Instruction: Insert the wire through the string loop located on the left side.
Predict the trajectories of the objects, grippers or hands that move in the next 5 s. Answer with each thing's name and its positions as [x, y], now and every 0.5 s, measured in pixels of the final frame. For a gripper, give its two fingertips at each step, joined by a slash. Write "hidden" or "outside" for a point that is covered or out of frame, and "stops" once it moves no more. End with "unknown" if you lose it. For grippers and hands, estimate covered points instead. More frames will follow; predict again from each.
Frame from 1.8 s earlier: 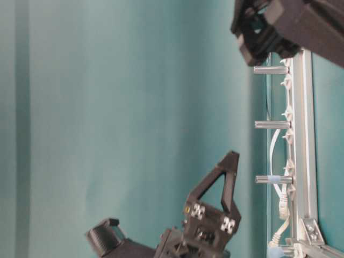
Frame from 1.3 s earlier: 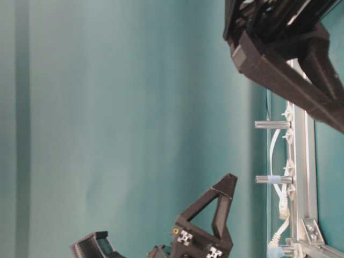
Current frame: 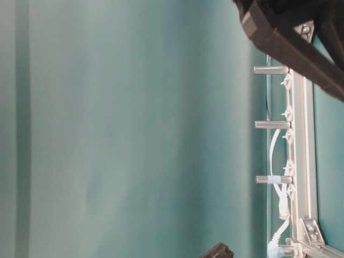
robot's left gripper: [221, 252]/outside outside outside outside outside outside outside outside outside stops

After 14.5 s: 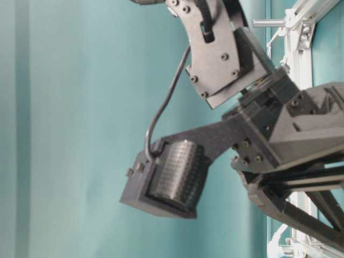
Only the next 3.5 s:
robot's right gripper: outside outside outside outside outside/[291, 236] [319, 250]/[260, 224] [301, 237]/[250, 214] [305, 234]/[253, 211]

